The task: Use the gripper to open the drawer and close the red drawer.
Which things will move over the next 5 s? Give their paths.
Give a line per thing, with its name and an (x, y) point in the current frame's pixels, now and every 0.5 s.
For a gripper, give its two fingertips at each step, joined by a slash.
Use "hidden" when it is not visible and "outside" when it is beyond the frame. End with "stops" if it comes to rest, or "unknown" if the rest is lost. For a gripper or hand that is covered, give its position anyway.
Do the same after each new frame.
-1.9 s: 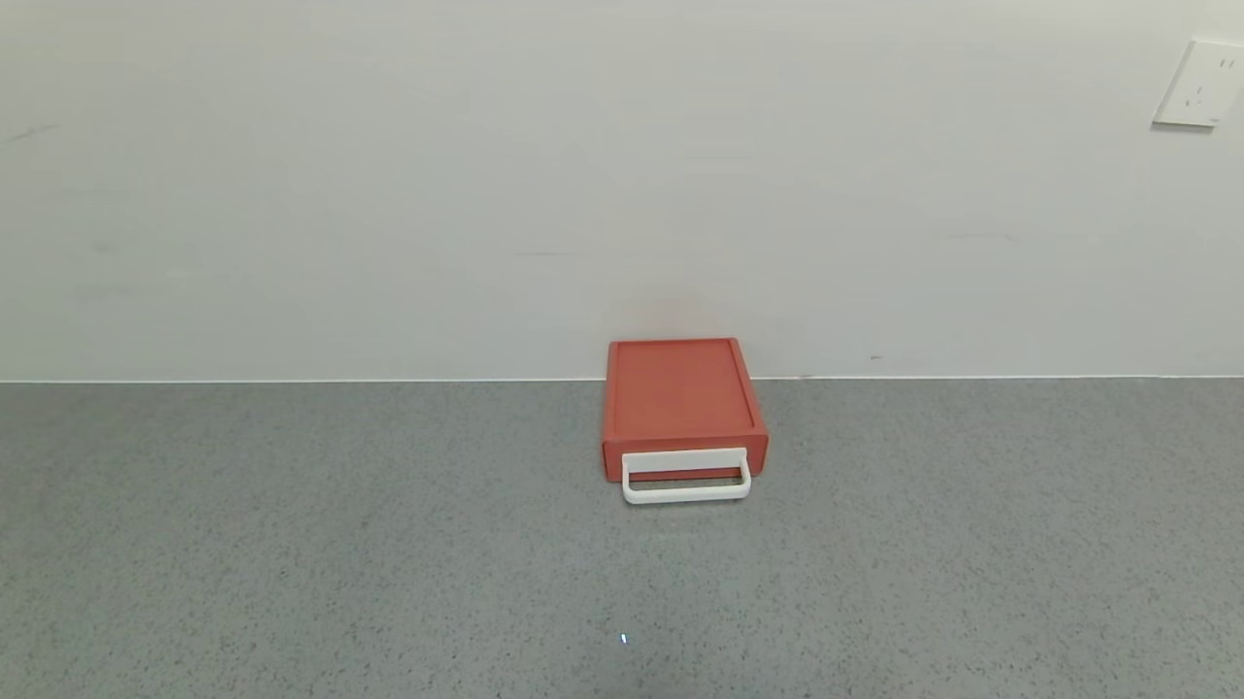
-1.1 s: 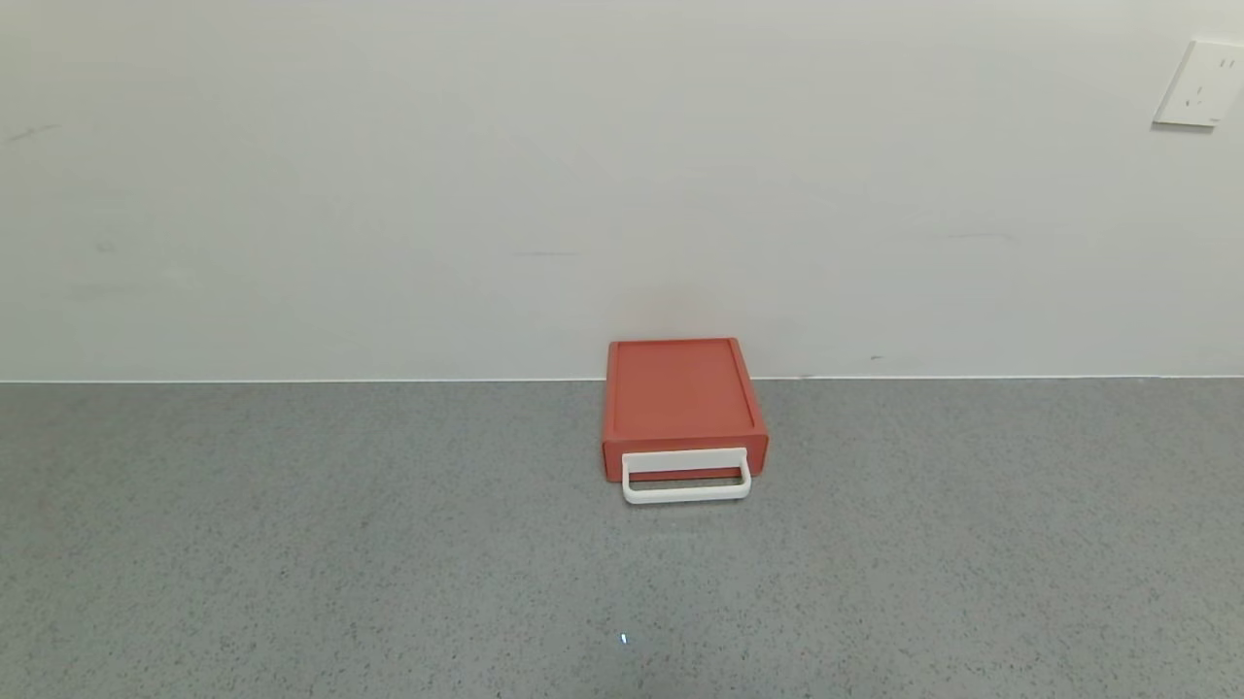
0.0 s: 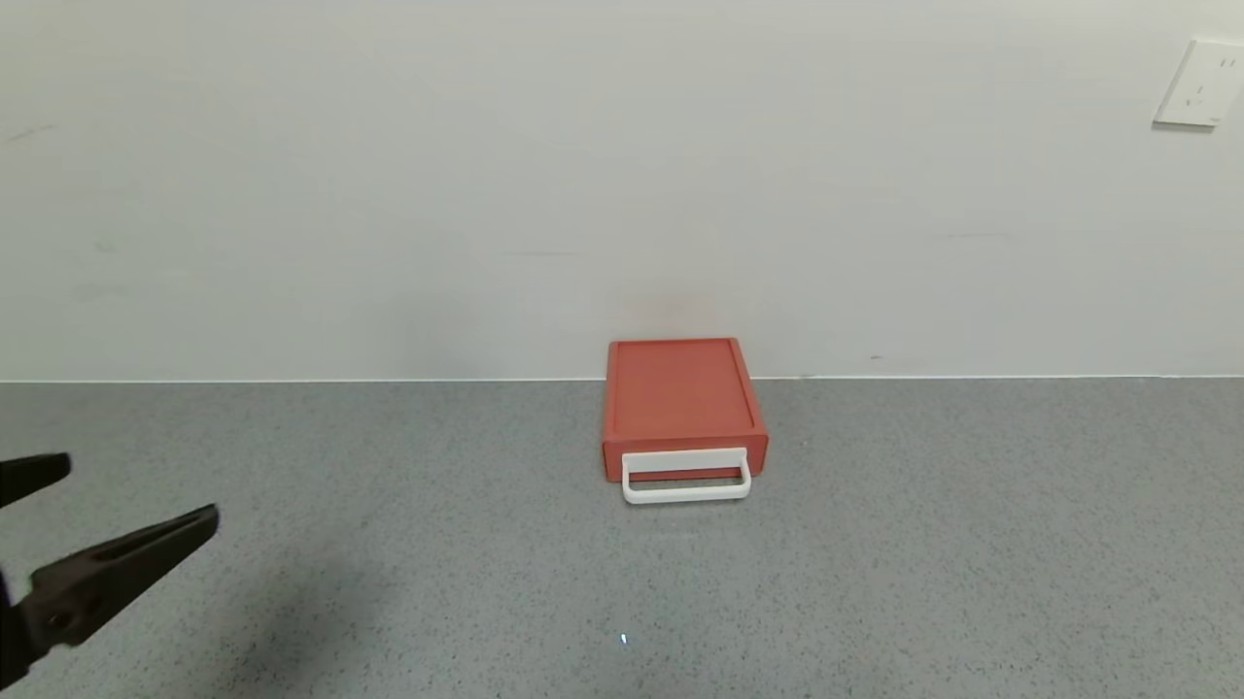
robot's left gripper: (107, 470)/(241, 521) (360, 376)/(437, 434) (516, 418)/(568, 482) (606, 438)/(642, 515) (660, 467)/(692, 544) (675, 476)/(707, 550) (676, 482)/(708, 556) (678, 485)/(710, 558) (678, 488)/(710, 560) (677, 498)/(709, 572) (679, 502)/(710, 576)

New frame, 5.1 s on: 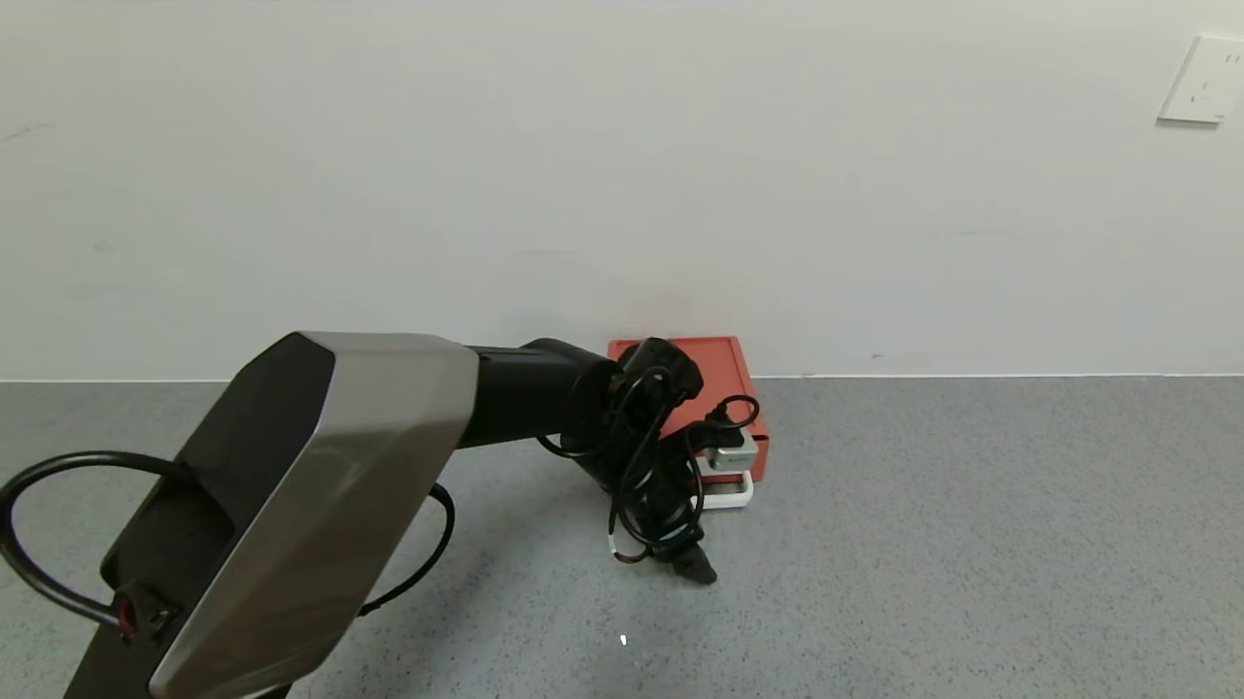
red drawer with white handle: (682, 417) (684, 428) (686, 439) (688, 453) (691, 468) (694, 484) (694, 494) (696, 503) stops
robot's left gripper: (680, 506)/(712, 581) (683, 526)/(716, 602) (690, 547)/(725, 628) (697, 570)/(732, 658) (702, 594)/(738, 690) (702, 613)/outside (702, 624)/outside (702, 636)/outside (705, 625)/outside (715, 605)/outside (713, 593)/(797, 688)

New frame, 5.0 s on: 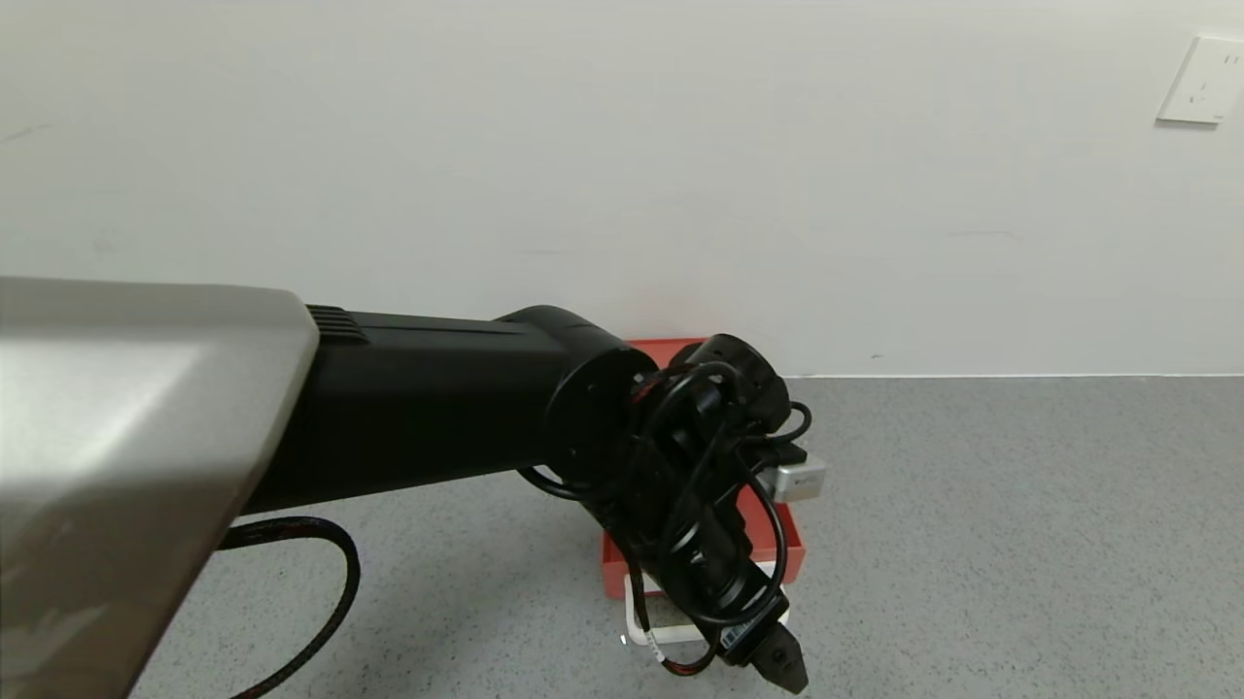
robot's left gripper: (713, 593)/(797, 688) (681, 566)/(790, 627) (644, 552)/(761, 581) (624, 553)/(744, 558) (616, 567)/(736, 566) (625, 574)/(745, 569) (626, 576)/(747, 570) (635, 585)/(752, 581) (647, 589)/(756, 584) (644, 582)/(747, 574) (635, 567)/(737, 562)

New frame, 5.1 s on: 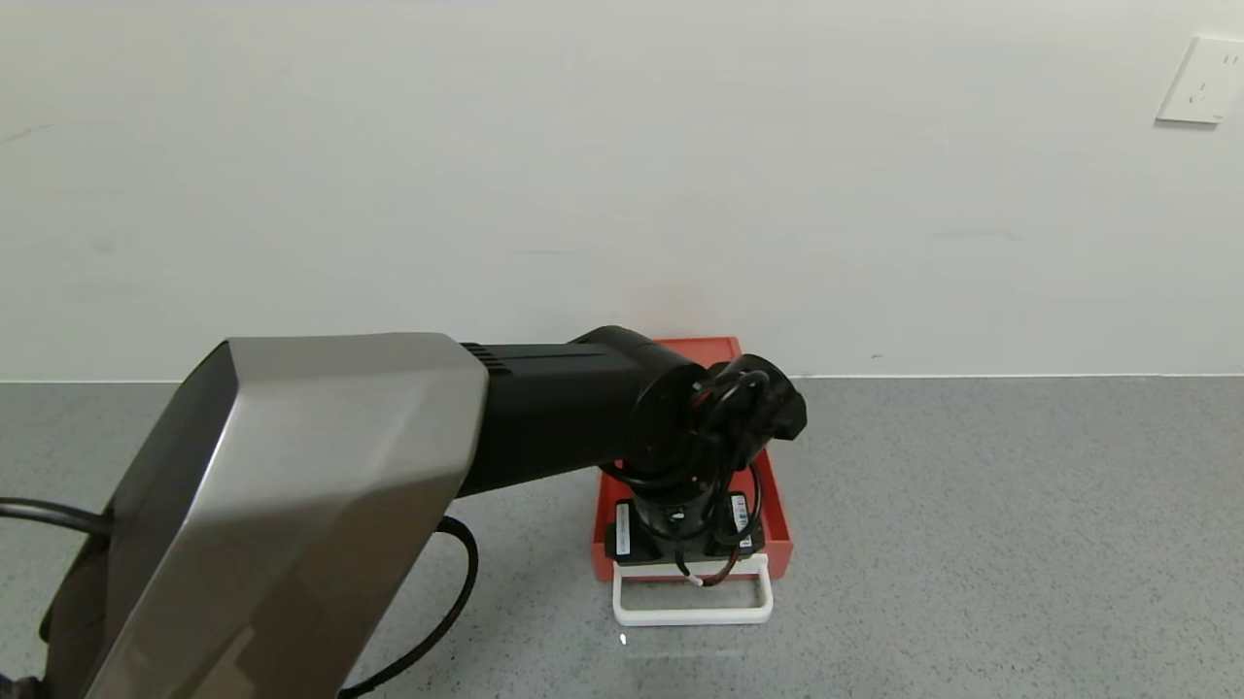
red drawer with white handle: (688, 497) (688, 487) (687, 476) (686, 464) (685, 452) (684, 441) (684, 432) (683, 422) (682, 417) stops
robot's left gripper: (635, 562)/(736, 557) (636, 544)/(734, 542) (631, 529)/(727, 530) (635, 517)/(729, 523) (634, 499)/(725, 507) (637, 488)/(726, 498) (634, 478)/(720, 491) (633, 466)/(716, 481) (633, 458)/(715, 474) (632, 453)/(713, 470) (632, 448)/(712, 465)

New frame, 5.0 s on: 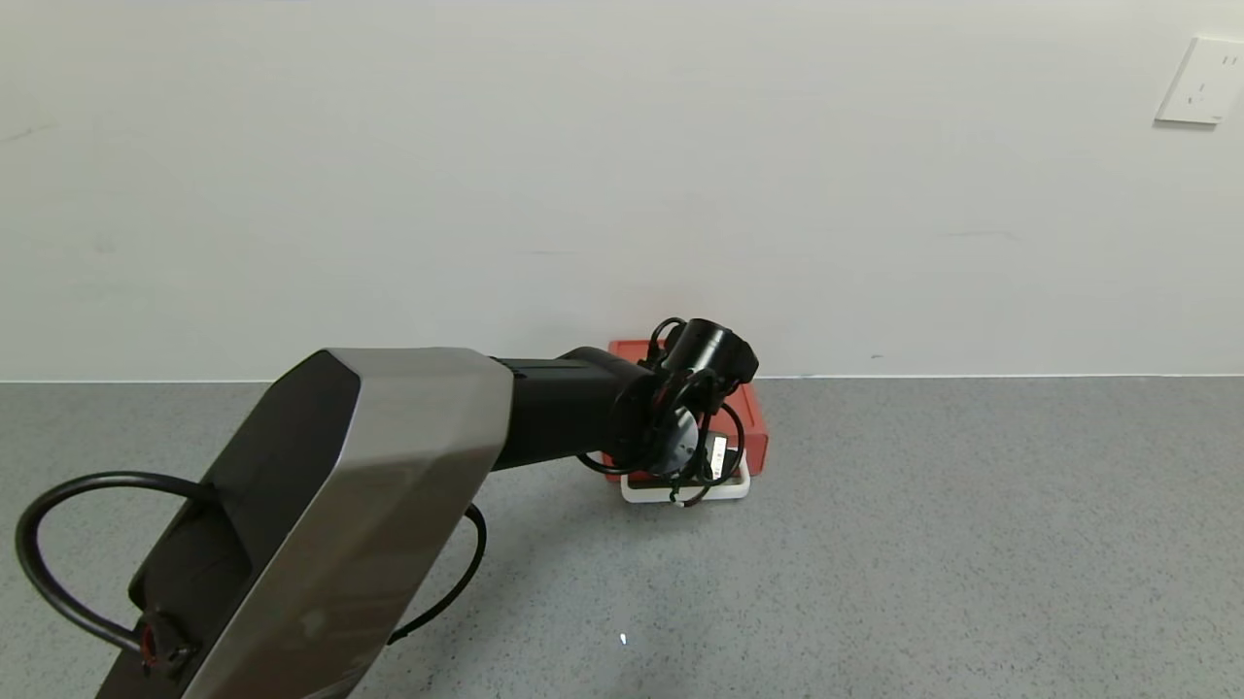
robot's left gripper: (632, 448)/(712, 465) (630, 449)/(711, 467) (614, 425)/(702, 445) (547, 355)/(645, 379) (407, 318)/(515, 353) (153, 320)/(294, 368) outside outside outside outside outside

